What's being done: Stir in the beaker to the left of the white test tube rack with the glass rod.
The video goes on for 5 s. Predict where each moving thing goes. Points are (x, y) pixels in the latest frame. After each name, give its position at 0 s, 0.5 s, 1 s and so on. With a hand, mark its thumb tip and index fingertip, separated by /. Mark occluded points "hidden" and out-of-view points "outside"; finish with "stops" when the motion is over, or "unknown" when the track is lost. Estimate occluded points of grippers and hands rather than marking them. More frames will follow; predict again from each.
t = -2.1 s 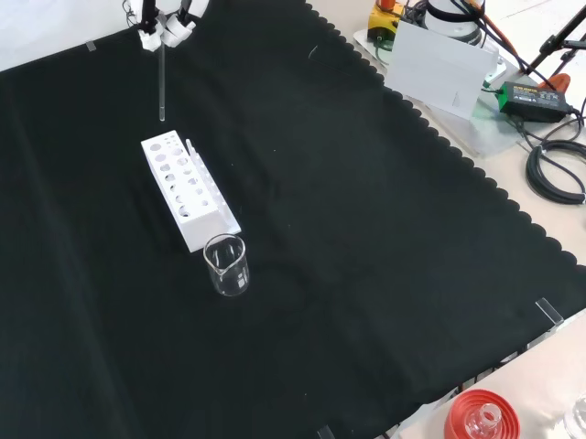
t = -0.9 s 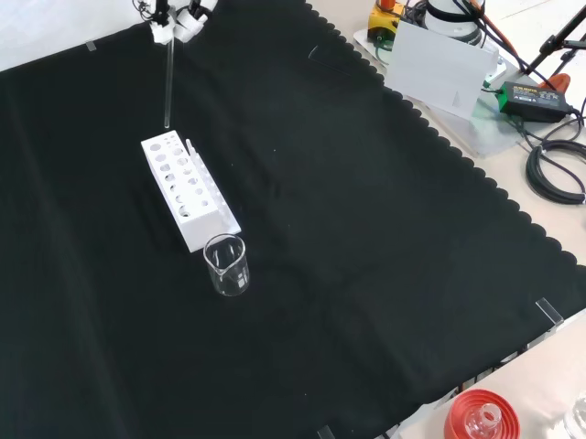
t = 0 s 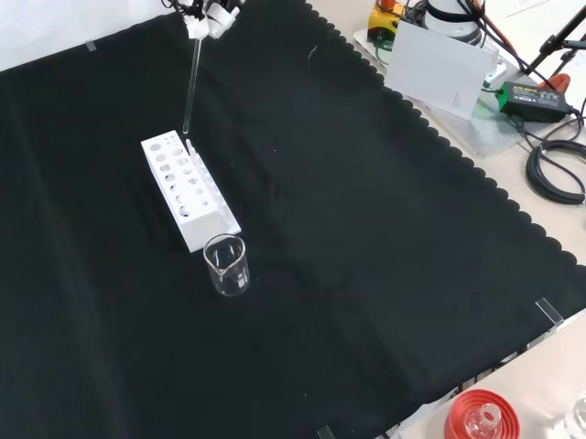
glass stirring rod: (193, 83) (211, 114) (215, 121) (225, 132) (239, 148) (248, 165) (246, 188) (241, 197) (235, 202) (229, 207) (233, 224)
white five-fingered robot hand: (210, 30)/(199, 34) (229, 61)/(220, 66) (233, 69)/(225, 73) (246, 80)/(238, 85) (263, 102)/(255, 106) (273, 125)/(265, 129) (270, 153)/(262, 156) (262, 163)/(254, 166) (254, 170)/(246, 172) (245, 176)/(238, 178) (244, 194)/(237, 195)

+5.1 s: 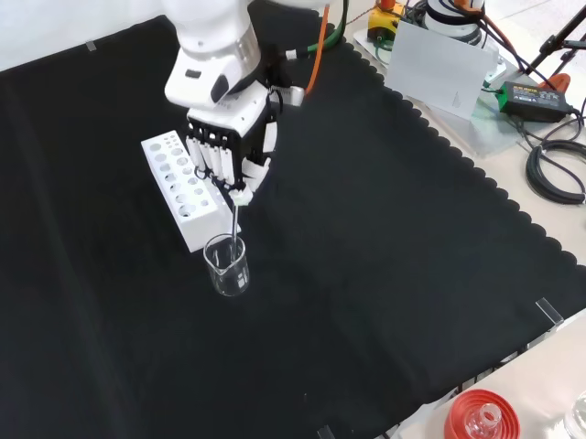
glass stirring rod: (234, 228) (235, 248) (229, 247) (222, 245) (215, 244) (219, 241) (223, 241) (226, 251) (226, 255) (223, 251) (221, 247)
white five-fingered robot hand: (244, 198)/(237, 199) (244, 221)/(236, 223) (234, 216)/(226, 219) (224, 210)/(217, 214) (214, 204)/(207, 209) (223, 197)/(214, 202) (230, 199)/(223, 205) (236, 217)/(228, 221) (238, 224)/(230, 229) (234, 217)/(227, 222) (231, 210)/(224, 216)

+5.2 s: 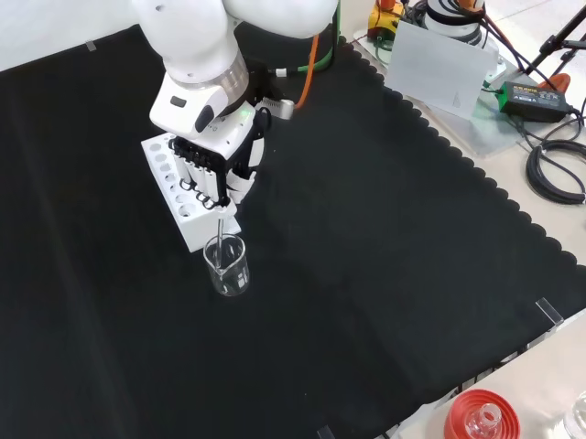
glass stirring rod: (220, 245) (235, 235) (240, 237) (238, 246) (225, 246) (209, 237) (220, 238) (237, 244) (233, 249) (222, 247) (213, 239)
white five-fingered robot hand: (230, 208)/(223, 213) (248, 201)/(240, 204) (255, 206)/(247, 208) (255, 218)/(247, 220) (230, 210)/(222, 215) (205, 194)/(197, 200) (216, 195)/(208, 201) (239, 207)/(232, 213) (236, 214)/(228, 219) (223, 209)/(215, 216) (212, 198)/(204, 204)

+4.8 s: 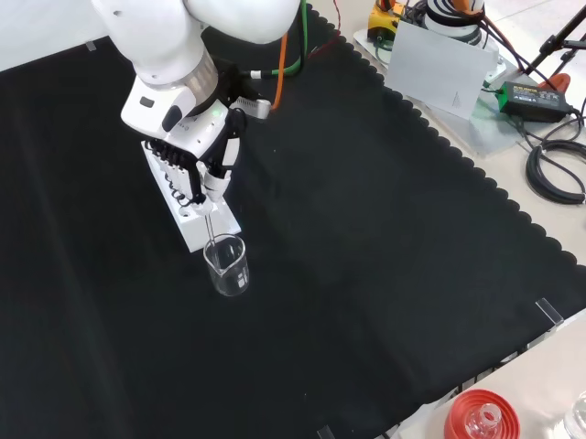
glass stirring rod: (212, 242) (217, 234) (228, 229) (237, 228) (245, 233) (243, 240) (235, 245) (227, 251) (213, 250) (208, 244) (212, 242)
white five-fingered robot hand: (211, 202)/(202, 209) (217, 192)/(208, 198) (232, 187)/(224, 193) (247, 190)/(239, 194) (270, 204)/(262, 206) (268, 212)/(260, 215) (251, 215)/(243, 219) (235, 217)/(227, 223) (210, 214)/(202, 221) (199, 208)/(191, 215) (207, 202)/(199, 209)

